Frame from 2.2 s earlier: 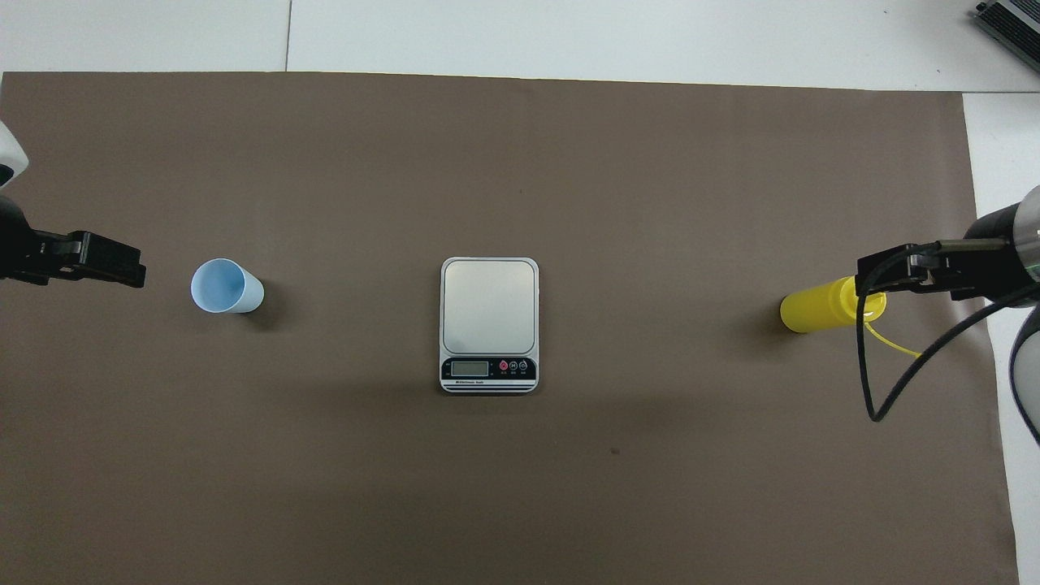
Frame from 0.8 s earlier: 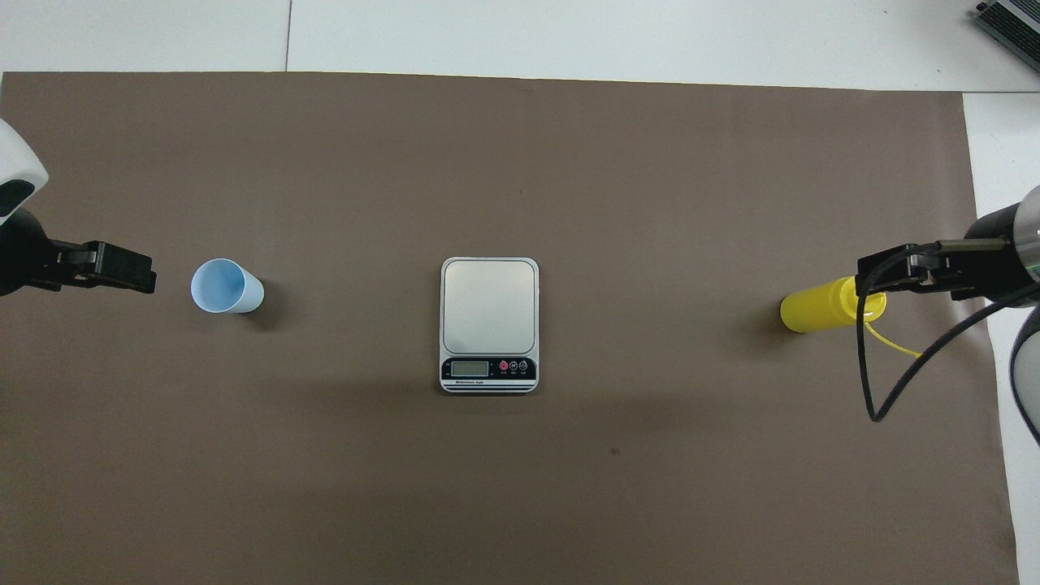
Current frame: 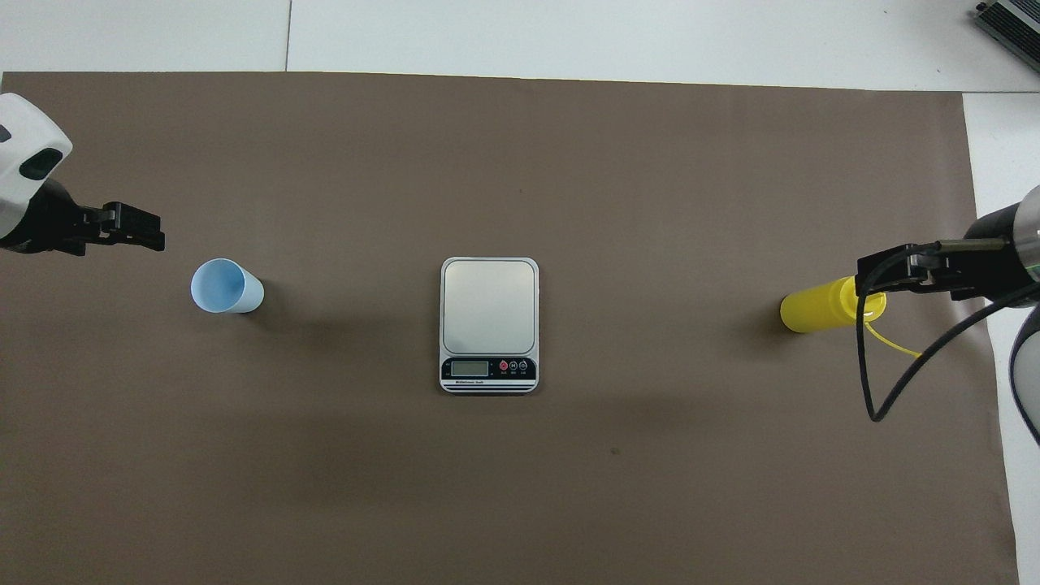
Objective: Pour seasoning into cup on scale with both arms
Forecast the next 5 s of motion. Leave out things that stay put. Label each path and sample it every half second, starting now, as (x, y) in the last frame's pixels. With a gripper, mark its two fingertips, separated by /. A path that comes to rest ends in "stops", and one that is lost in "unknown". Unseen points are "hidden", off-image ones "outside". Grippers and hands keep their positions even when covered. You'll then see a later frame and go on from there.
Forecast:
light blue cup: (228, 286) (228, 286) (228, 286) (229, 285) (229, 279) (220, 240) (352, 249) (473, 273) (492, 288) stops
robot's left gripper: (154, 239)/(78, 245) (199, 257)/(134, 265) (222, 280)/(161, 291) (225, 290)/(183, 298) (205, 283)/(202, 283) (179, 243)/(177, 243) (339, 255)/(336, 255) (460, 280)/(457, 280) (470, 293)/(468, 293) (468, 298)/(466, 299) (479, 285)/(441, 293)

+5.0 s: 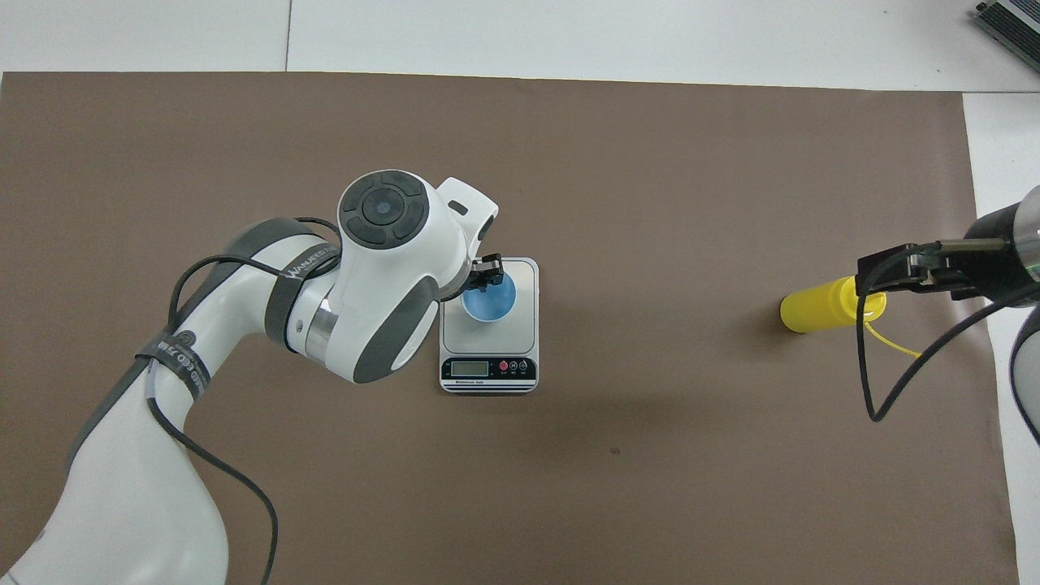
robot's left gripper: (477, 283)/(437, 291) (356, 245)/(284, 255) (223, 252)/(143, 249) (162, 265)/(72, 260) (137, 253)/(45, 249) (144, 244)/(55, 238) (145, 252)/(55, 249) (142, 252)/(51, 249) (139, 252)/(48, 249) (127, 252)/(35, 249) (120, 253)/(29, 247)
robot's right gripper: (952, 289)/(862, 285) (951, 286)/(862, 282) (952, 276)/(863, 271) (962, 296)/(886, 259) (956, 304)/(906, 253) (915, 287)/(884, 230) (874, 303)/(850, 248) (853, 316)/(828, 260) (841, 325)/(817, 269) (835, 337)/(810, 281) (824, 326)/(808, 287)

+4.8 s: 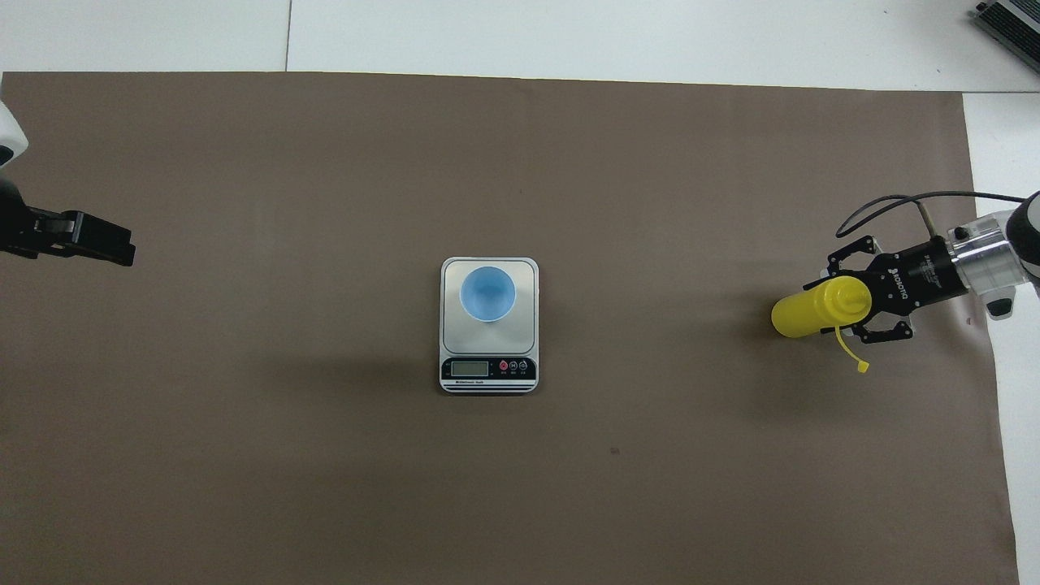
yellow squeeze bottle: (822, 307) (821, 291) (762, 277) (682, 274) (616, 260) (588, 242) (614, 225) (593, 227) (595, 226) (591, 221) (582, 221)
robot's right gripper: (821, 329)/(805, 289) (822, 314)/(807, 273) (754, 299)/(741, 261) (679, 298)/(670, 261) (636, 291)/(627, 253) (605, 259)/(596, 220) (611, 247)/(596, 210) (590, 247)/(573, 213) (601, 245)/(581, 212) (592, 235)/(570, 204) (582, 235)/(560, 205)

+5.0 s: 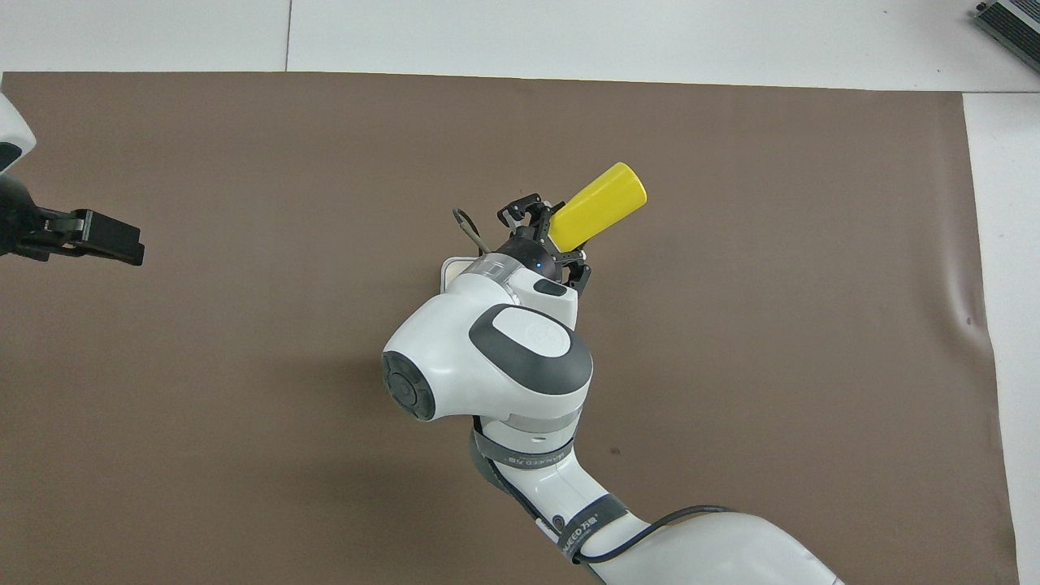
yellow squeeze bottle: (582, 221) (579, 234) (579, 233) (579, 227) (604, 221) (611, 220) (672, 204) (755, 224) (814, 274) (856, 320) (895, 341)
robot's right gripper: (581, 236)/(560, 205) (581, 246)/(559, 217) (581, 246)/(558, 216) (576, 243)/(557, 211) (599, 242)/(588, 203) (630, 240)/(624, 198) (678, 227)/(673, 182) (748, 246)/(740, 203) (810, 295)/(791, 258) (857, 337)/(830, 309) (904, 355)/(869, 341)

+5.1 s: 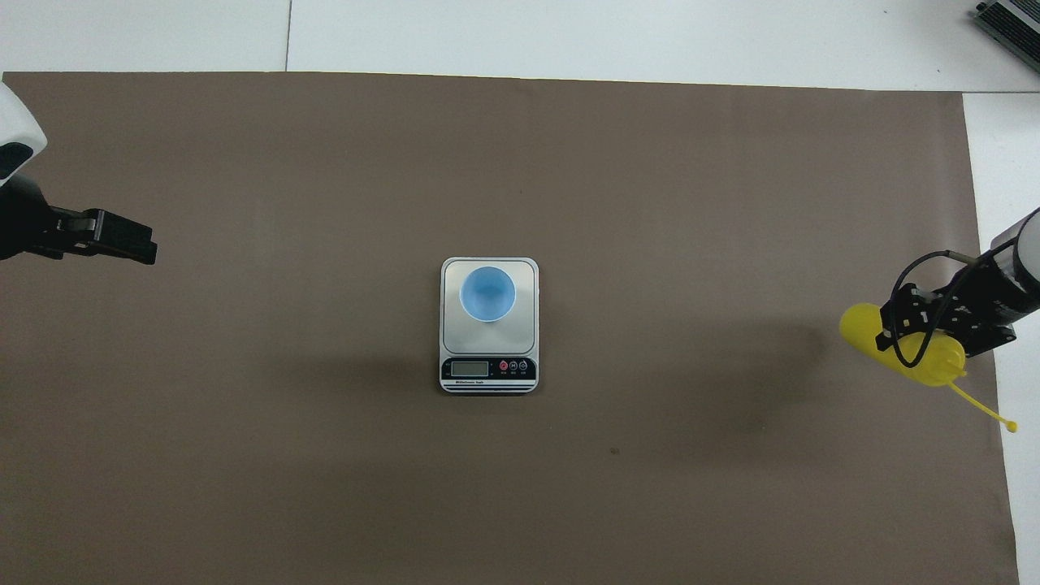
yellow squeeze bottle: (904, 345) (915, 350) (889, 337) (874, 341) (871, 349) (866, 344) stops
robot's right gripper: (914, 356)/(879, 344) (928, 362)/(892, 352) (904, 345)/(870, 339) (889, 348)/(854, 346) (886, 357)/(852, 354) (906, 354)/(844, 347) (922, 325)/(853, 318) (951, 266)/(875, 257) (944, 202)/(863, 184) (968, 216)/(876, 193) (969, 267)/(875, 245)

